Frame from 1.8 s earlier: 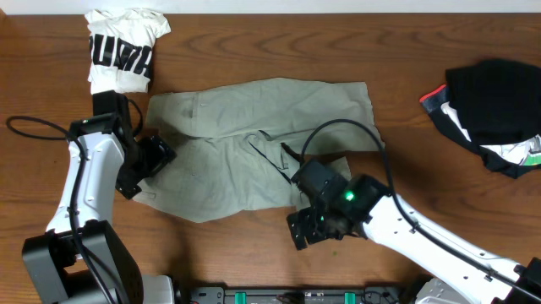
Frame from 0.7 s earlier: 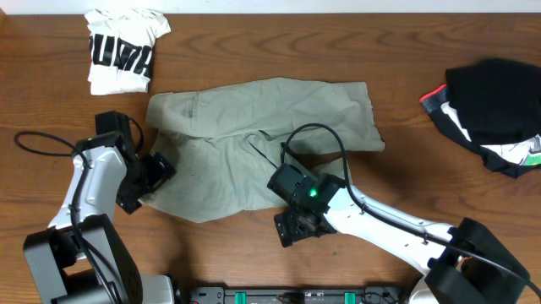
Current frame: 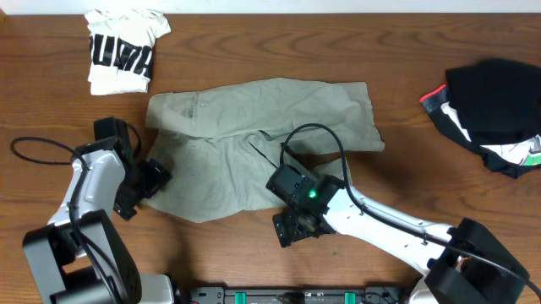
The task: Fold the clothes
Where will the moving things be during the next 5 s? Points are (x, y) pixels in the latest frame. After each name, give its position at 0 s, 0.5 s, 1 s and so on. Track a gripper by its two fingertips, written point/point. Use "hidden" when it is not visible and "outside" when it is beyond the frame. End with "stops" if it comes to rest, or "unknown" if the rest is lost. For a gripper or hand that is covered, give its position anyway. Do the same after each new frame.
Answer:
grey-green shorts: (251, 147) (251, 147) (251, 147) (251, 147) (251, 147) (252, 149) (253, 152) (266, 164) (269, 174) stops
robot's left gripper: (137, 210)/(163, 184) (139, 211)/(164, 187) (140, 210)/(164, 186) (140, 209)/(164, 185) (146, 203)/(158, 191) (154, 204)/(155, 203) (152, 207)/(153, 206) (149, 206)/(150, 205) (149, 205)/(150, 204) (147, 197)/(148, 196) (142, 201)/(152, 190)
robot's right gripper: (283, 236)/(319, 225) (280, 234)/(314, 223) (287, 225)/(321, 213) (292, 223)/(324, 212) (306, 219)/(311, 217) (317, 221)/(317, 221) (321, 216)/(321, 216) (369, 184)/(369, 184) (380, 173)/(386, 174) (353, 193)/(372, 192) (333, 179)/(348, 178)

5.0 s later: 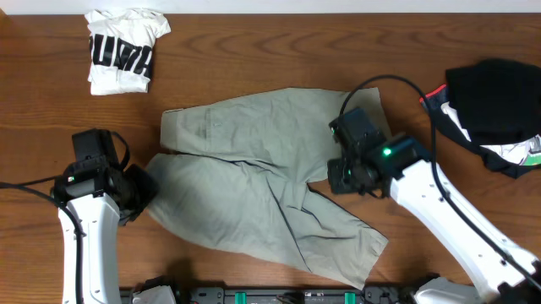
grey-green shorts: (269, 177) (269, 177) (269, 177) (269, 177) (269, 177) (268, 173) (266, 154) (263, 139) (260, 136) stops
robot's left gripper: (142, 201)/(152, 190) (137, 185)/(168, 159) (187, 138)/(215, 126) (199, 129)/(200, 129) (199, 129)/(200, 129) (201, 116)/(202, 116) (205, 87)/(205, 87) (200, 74)/(202, 73) (175, 82)/(206, 68) (142, 81)/(181, 62) (127, 150)/(163, 125)
robot's right gripper: (333, 179)/(348, 178) (347, 152)/(360, 153) (346, 142)/(351, 143) (345, 135)/(345, 135) (342, 130)/(342, 130) (346, 120)/(346, 120) (351, 106)/(351, 106) (357, 82)/(357, 82) (381, 64)/(398, 68) (385, 68)/(409, 72) (337, 126)/(363, 124)

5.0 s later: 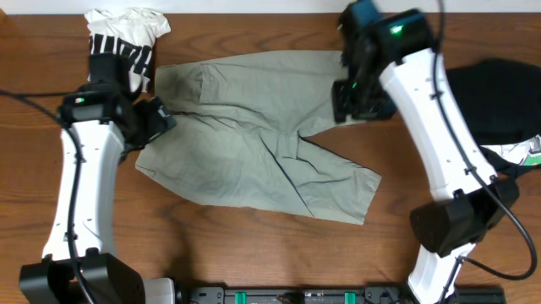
robot's left gripper: (127, 150)/(163, 125) (137, 180)/(169, 152) (143, 184)/(172, 157) (145, 188)/(173, 162) (151, 187)/(172, 167) (155, 182)/(168, 169) (158, 178)/(165, 171) (158, 178)/(165, 171) (158, 178)/(164, 172) (153, 176)/(165, 166) (145, 187)/(172, 161)
robot's right gripper: (337, 126)/(363, 124) (336, 191)/(372, 189) (324, 232)/(357, 231) (318, 235)/(358, 238) (330, 225)/(372, 234) (325, 219)/(364, 227) (328, 213)/(364, 220) (334, 207)/(363, 212) (350, 205)/(350, 205) (361, 206)/(361, 206) (365, 208)/(365, 208)

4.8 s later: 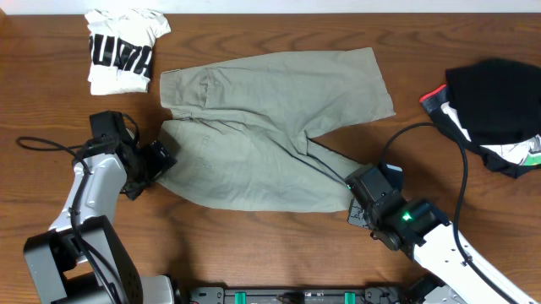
grey-green shorts: (265, 133) (265, 133) (265, 133) (265, 133) (265, 133) (265, 134) (265, 140) (262, 152) (261, 161) stops
robot's left gripper: (146, 183)/(172, 160) (142, 191)/(168, 163) (144, 191)/(169, 163) (144, 179)/(164, 155) (149, 174)/(166, 153) (157, 168)/(159, 165) (159, 186)/(159, 186) (153, 203)/(154, 203) (139, 173)/(139, 172) stops
robot's right gripper: (365, 208)/(365, 208) (364, 208)/(364, 208) (363, 208)/(363, 208) (360, 206)/(360, 206) (360, 207)/(360, 207) (360, 207)/(360, 207) (363, 206)/(363, 206) (376, 221)/(376, 221) (365, 174)/(365, 174) (359, 198)/(379, 203) (362, 236)/(383, 243)

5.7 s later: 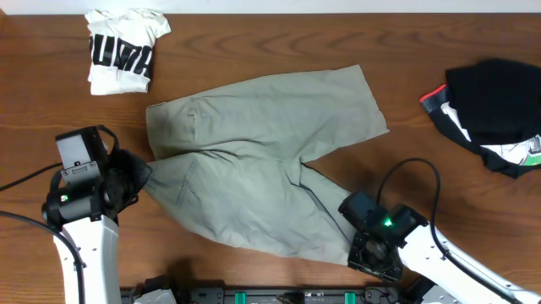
grey-green shorts: (261, 163) (261, 163) (261, 163) (262, 164) (262, 165) (260, 165) (259, 148) (258, 132) (254, 127) (245, 129) (246, 130)
robot's left gripper: (138, 171)/(138, 170) (137, 171)/(138, 170) (138, 171)/(138, 170) (139, 172)/(140, 171) (140, 178)/(141, 177) (145, 199)/(145, 198) (134, 157)/(134, 156) (133, 138)/(134, 137) (130, 115)/(131, 115) (137, 119)/(141, 110) (147, 125)/(160, 107)
robot's right gripper: (356, 265)/(375, 273) (350, 266)/(369, 274) (347, 257)/(366, 267) (349, 253)/(361, 258) (363, 262)/(363, 262) (359, 243)/(359, 243) (368, 188)/(368, 188) (372, 132)/(372, 132) (355, 117)/(356, 117) (359, 107)/(371, 112) (352, 111)/(391, 122)

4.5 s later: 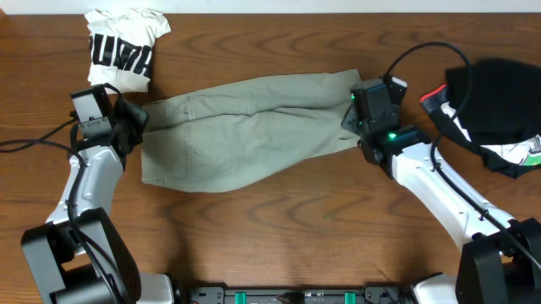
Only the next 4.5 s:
robot's left gripper: (137, 119)/(141, 110) (147, 125)/(160, 107) (151, 191)/(169, 168) (173, 204)/(188, 180) (178, 196)/(190, 173) (182, 188)/(187, 177) (181, 170)/(181, 169) (164, 136)/(164, 136) (159, 131)/(159, 131) (158, 131)/(158, 131)
robot's right gripper: (359, 107)/(371, 112) (352, 111)/(391, 122) (334, 140)/(372, 149) (329, 146)/(366, 155) (329, 145)/(366, 154) (329, 145)/(366, 154) (328, 147)/(363, 156) (285, 157)/(318, 162) (253, 158)/(280, 173) (264, 145)/(292, 165)

